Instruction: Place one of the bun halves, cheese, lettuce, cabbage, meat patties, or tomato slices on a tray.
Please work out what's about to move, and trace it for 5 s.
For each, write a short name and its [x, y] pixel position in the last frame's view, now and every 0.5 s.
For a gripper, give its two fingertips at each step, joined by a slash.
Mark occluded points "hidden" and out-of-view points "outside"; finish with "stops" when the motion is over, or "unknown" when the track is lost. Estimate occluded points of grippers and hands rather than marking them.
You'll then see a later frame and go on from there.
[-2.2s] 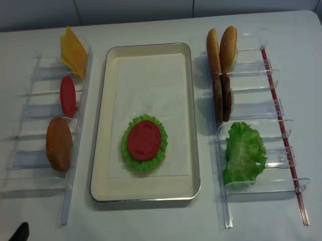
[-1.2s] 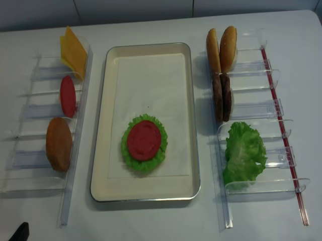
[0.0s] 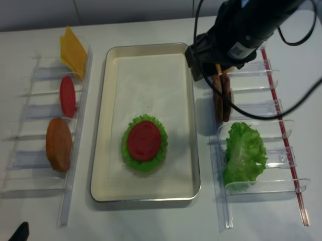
brown meat patty: [217, 97] [217, 97] [217, 97] [217, 97] [217, 94] [217, 91] [216, 81] [212, 65] [197, 89] [166, 133] [145, 130]
right gripper: [196, 79]/[214, 74] [198, 86]/[220, 81] [200, 87]/[221, 84] [202, 90]/[223, 90] [206, 85]/[222, 86] [211, 78]/[221, 78] [212, 66]/[219, 67] [209, 48]/[216, 50] [195, 72]/[202, 75] [165, 115]/[172, 119] [145, 112]/[151, 117]

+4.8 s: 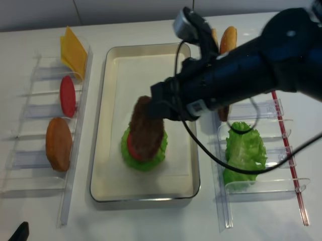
brown meat patty: [146, 129] [142, 130] [137, 132] [135, 133] [139, 132] [140, 132] [141, 137] [143, 140] stops
right gripper: [147, 111]/[153, 116] [143, 113]/[149, 117] [140, 114]/[145, 119] [138, 115]/[143, 120] [142, 115]/[147, 120] [143, 114]/[148, 120] [144, 119]/[151, 125] [141, 118]/[157, 131] [142, 118]/[160, 128] [151, 106]/[169, 109] [164, 89]/[182, 85]

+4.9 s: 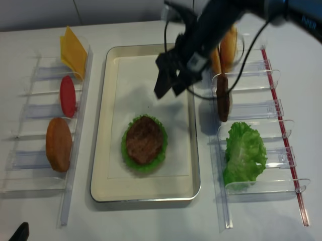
right gripper: [158, 96]/[176, 94] [194, 48]/[213, 39] [228, 16]/[246, 11] [274, 70]/[282, 81] [317, 130]/[319, 144] outside outside outside [318, 215]/[320, 227] [318, 215]/[320, 227] outside

